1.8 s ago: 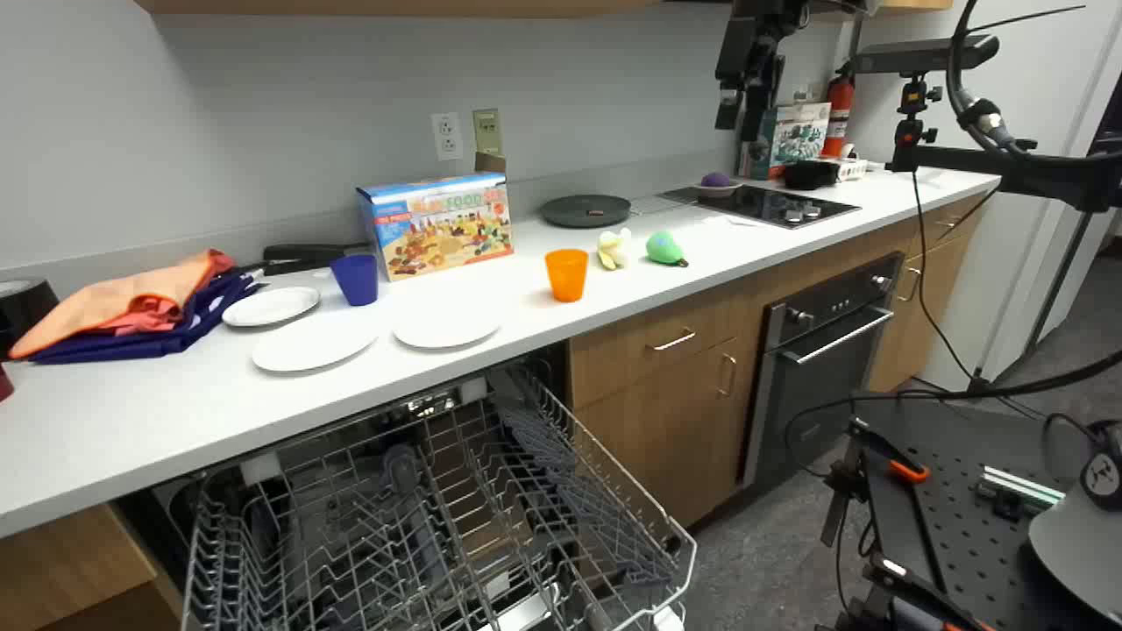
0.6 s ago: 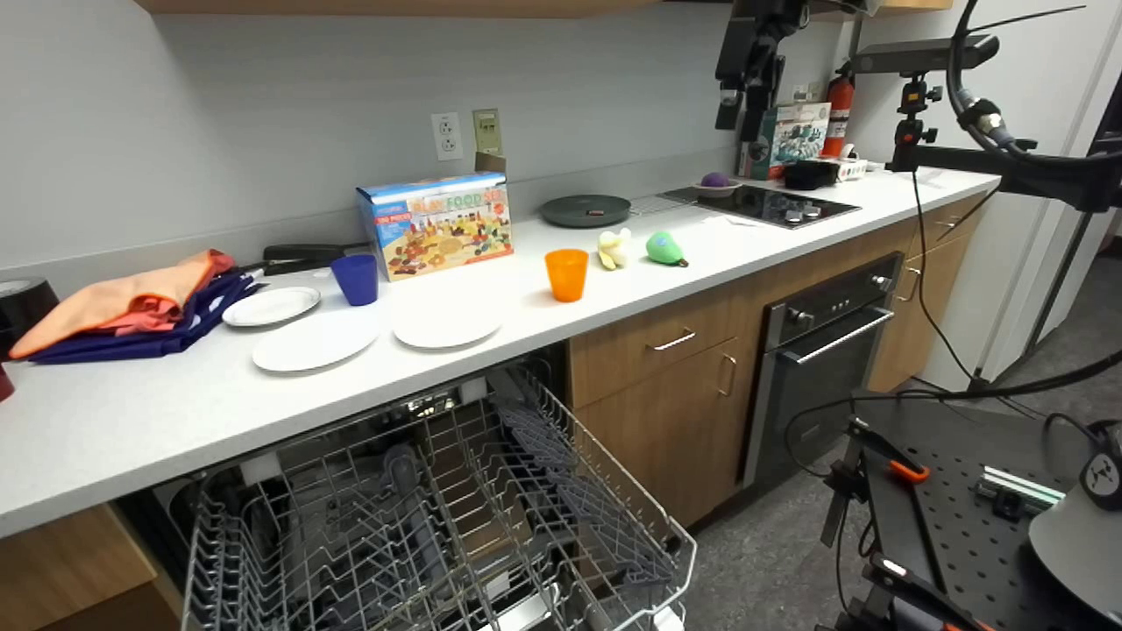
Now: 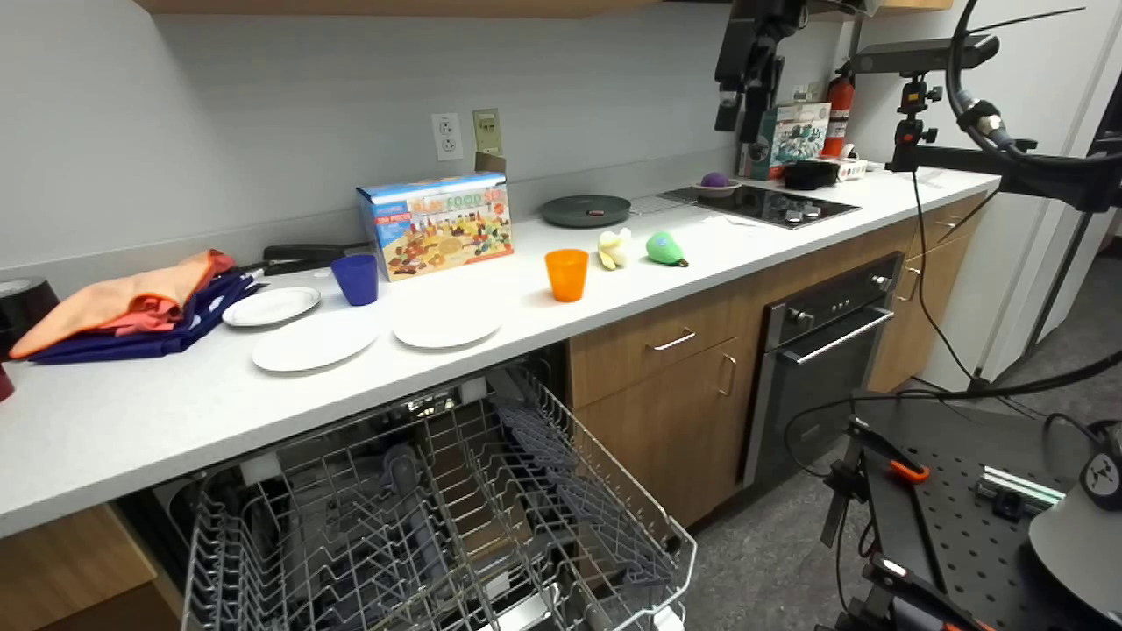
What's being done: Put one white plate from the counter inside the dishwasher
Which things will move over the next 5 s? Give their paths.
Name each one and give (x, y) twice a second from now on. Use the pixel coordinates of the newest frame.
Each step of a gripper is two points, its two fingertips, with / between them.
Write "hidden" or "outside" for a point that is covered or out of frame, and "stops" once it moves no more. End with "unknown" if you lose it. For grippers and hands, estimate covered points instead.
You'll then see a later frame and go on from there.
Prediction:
gripper: (747, 142)/(726, 133) (742, 140)/(720, 131) (747, 141)/(728, 135) (713, 135)/(691, 132) (712, 135)/(690, 132) (711, 137)/(689, 134) (702, 134)/(679, 132) (697, 135)/(674, 134) (697, 135)/(674, 134) (689, 142)/(665, 142) (632, 165)/(603, 165)

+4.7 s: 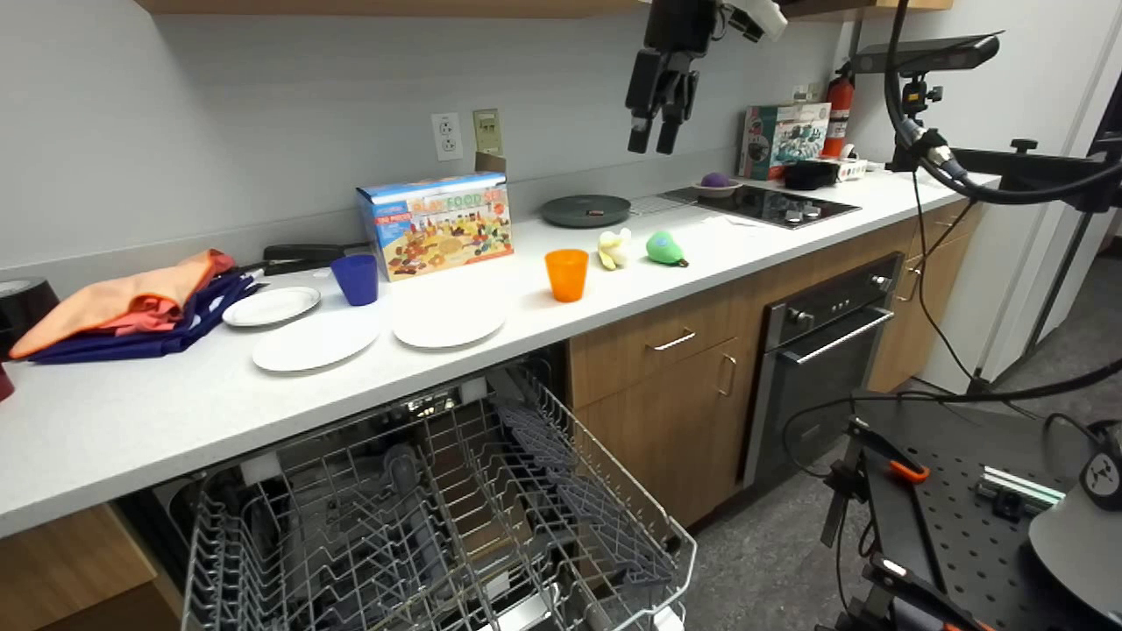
white plate: (449, 319) (449, 319) (449, 319) (449, 319) (449, 319) (449, 319) (449, 319) (449, 319) (448, 319) (438, 321) (426, 319)
gripper: (665, 151)/(640, 152) (606, 178)/(572, 180) (589, 185)/(553, 188) (585, 188)/(549, 191) (550, 211)/(509, 216) (530, 248)/(486, 255) (507, 280)/(461, 287) (509, 300)/(459, 303) (510, 313)/(462, 316) (492, 314)/(471, 315) (478, 305)/(474, 305)

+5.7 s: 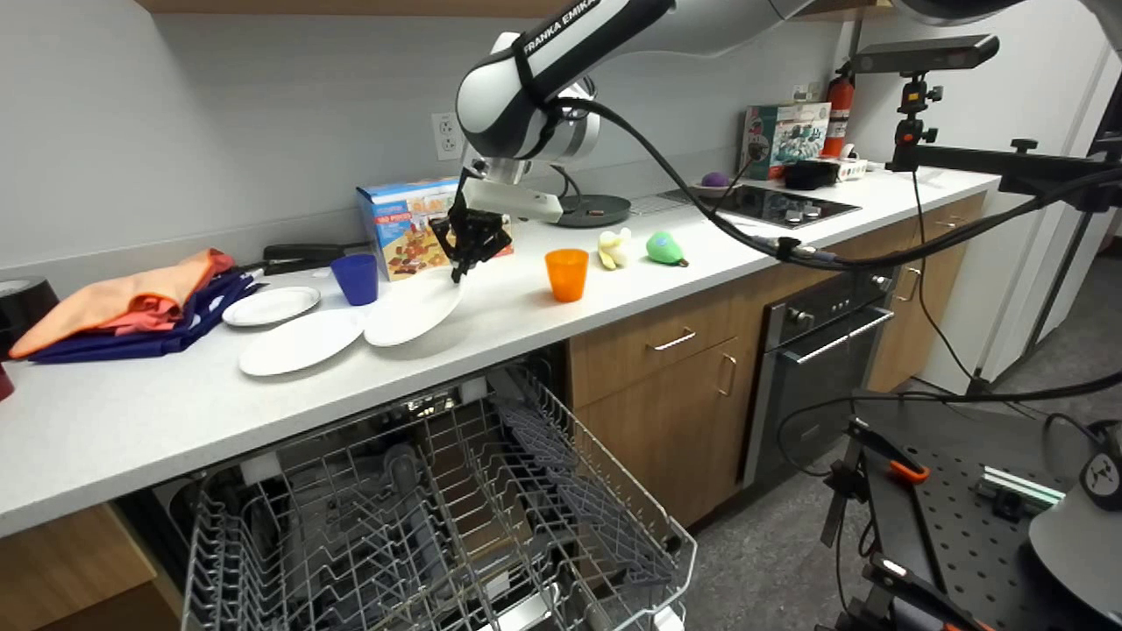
white plate: (412, 307) (456, 283) (493, 268) (493, 302) (493, 323) (490, 325) (492, 316) (496, 310) (515, 353) (534, 396) (545, 422)
gripper: (459, 280)/(457, 280) (483, 232)/(482, 232) (519, 223)/(517, 224) (501, 253)/(500, 254) (516, 272)/(515, 273) (501, 282)/(499, 283) (505, 271)/(504, 272) (506, 250)/(506, 251) (510, 251)/(509, 253) (517, 240)/(506, 258) (520, 232)/(504, 257)

